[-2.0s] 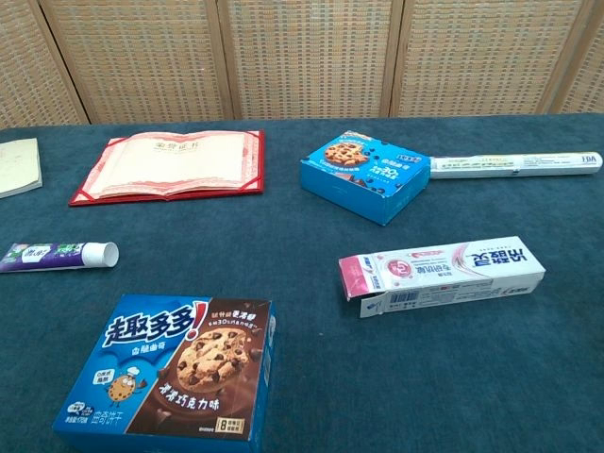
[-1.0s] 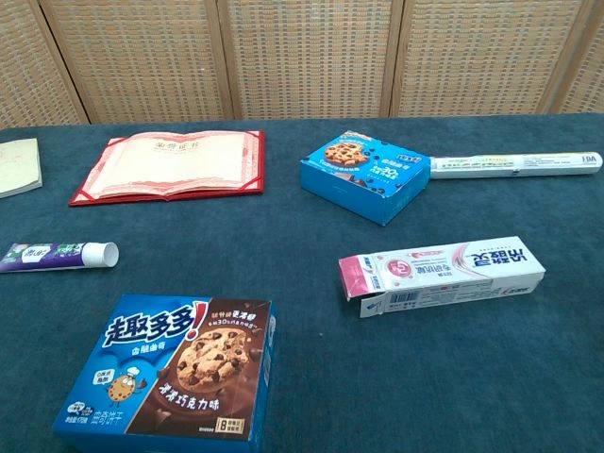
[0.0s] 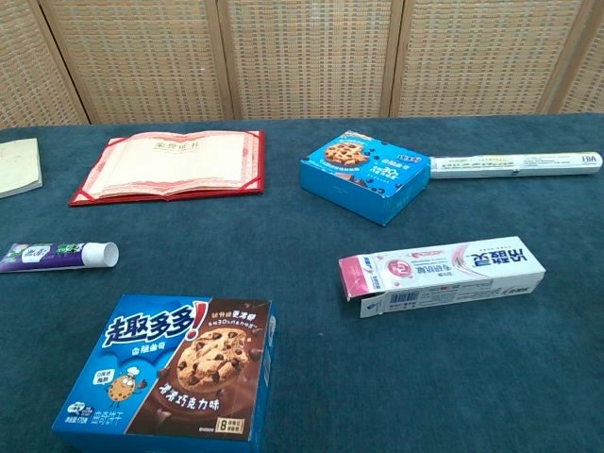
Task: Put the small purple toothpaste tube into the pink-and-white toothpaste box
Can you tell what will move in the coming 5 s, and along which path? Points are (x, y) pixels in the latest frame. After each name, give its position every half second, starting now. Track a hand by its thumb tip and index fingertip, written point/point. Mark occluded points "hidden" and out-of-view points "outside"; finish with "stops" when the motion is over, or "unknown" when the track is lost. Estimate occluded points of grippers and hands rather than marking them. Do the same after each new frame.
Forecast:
small purple toothpaste tube: (59, 257) (59, 257) (59, 257) (59, 257) (59, 257) (62, 253) (72, 233) (70, 208) (65, 191) (63, 179) (60, 178)
left hand: outside (0, 258)/(23, 221) (8, 263)/(32, 230) (18, 267)/(42, 236) (26, 277)/(46, 246) (32, 273)/(45, 245) (45, 252)/(50, 225) (41, 227)/(47, 199) (35, 211)/(41, 183) (32, 199)/(38, 171) (27, 197)/(33, 170)
right hand: outside outside outside outside outside outside outside outside (570, 289)/(517, 190) (485, 315)/(416, 213) (444, 318)/(382, 226)

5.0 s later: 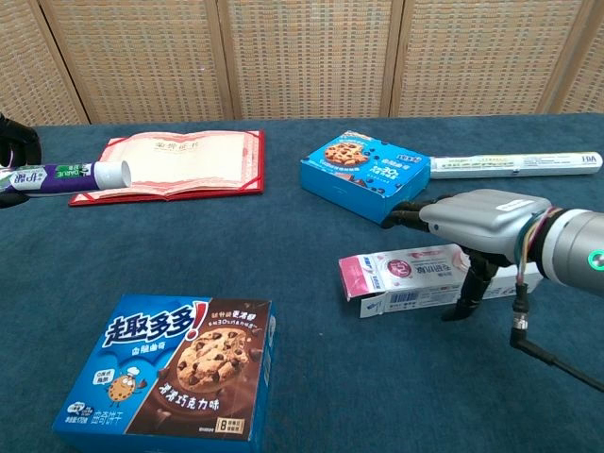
small purple toothpaste tube: (60, 178) (59, 178) (64, 180) (66, 175) (74, 172) (99, 155) (125, 146) (142, 163) (164, 175) (188, 172) (199, 178)
pink-and-white toothpaste box: (444, 277) (444, 277) (444, 277) (444, 265) (419, 221) (393, 200) (377, 195) (370, 193) (366, 194) (361, 198) (356, 201)
left hand: (27, 197)/(33, 170) (25, 197)/(31, 170) (31, 198)/(37, 171) (31, 193)/(37, 166) (39, 191)/(44, 162) (64, 175)/(70, 145) (88, 164)/(98, 133) (103, 177)/(119, 147) (125, 189)/(141, 158) (148, 187)/(162, 155) (158, 194)/(174, 162)
right hand: (444, 318)/(382, 226) (466, 319)/(413, 242) (449, 301)/(428, 248) (444, 290)/(429, 236) (417, 249)/(411, 192) (392, 229)/(388, 171) (376, 223)/(373, 165) (369, 222)/(367, 164) (366, 224)/(363, 166) (362, 231)/(359, 171) (357, 232)/(353, 173)

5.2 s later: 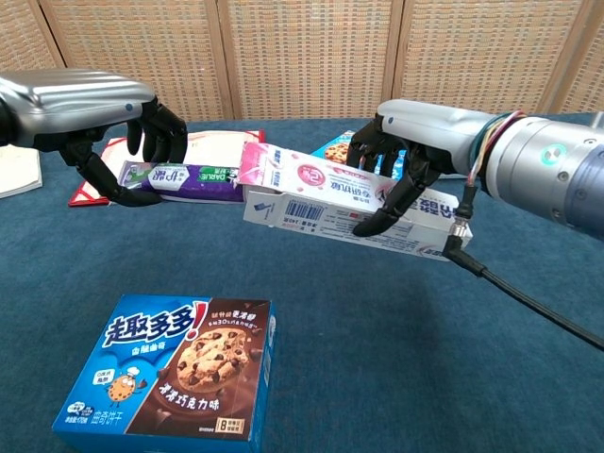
small purple toothpaste tube: (200, 183) (208, 179) (210, 175) (218, 173) (216, 172) (221, 172) (251, 123) (315, 84) (398, 51) hidden hidden
pink-and-white toothpaste box: (354, 202) (345, 204) (331, 206) (320, 199) (317, 195) (326, 185) (351, 155) (409, 132) (462, 110) (508, 81) (531, 121)
left hand: (160, 199)/(176, 167) (168, 193)/(184, 162) (171, 182)/(189, 154) (182, 176)/(201, 146) (189, 163)/(213, 126) (195, 133)/(245, 85) (176, 94)/(221, 40) (88, 56)/(117, 0) (29, 45)/(52, 0) (33, 21)/(49, 0) (7, 98)/(38, 44)
right hand: (354, 231)/(351, 172) (347, 235)/(343, 174) (334, 240)/(330, 179) (324, 235)/(322, 174) (321, 229)/(320, 168) (327, 215)/(328, 156) (350, 181)/(357, 126) (404, 155)/(419, 103) (454, 129)/(477, 86) (497, 93)/(528, 66) (519, 142)/(537, 93)

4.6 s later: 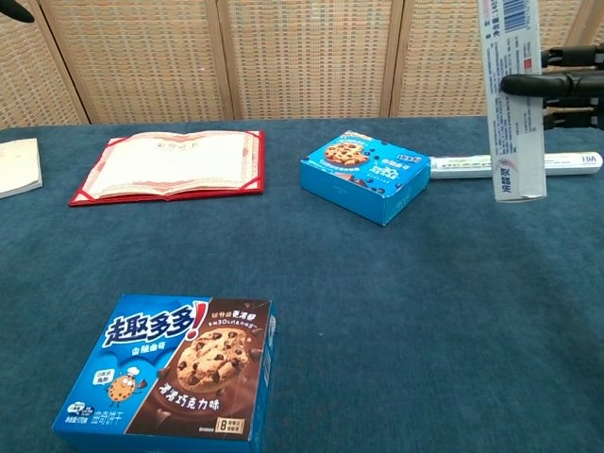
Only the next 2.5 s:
pink-and-white toothpaste box: (513, 74) (535, 133) (570, 231) (581, 287) (563, 308) (563, 308)
left hand: (33, 20)/(47, 0) (0, 118)/(36, 55) (0, 127)/(29, 63) (0, 159)/(28, 95) (0, 165)/(12, 100) outside
right hand: (502, 84)/(535, 59) (523, 157)/(537, 101) (573, 257)/(563, 196) (584, 314)/(564, 251) (588, 310)/(542, 202) (602, 247)/(568, 151)

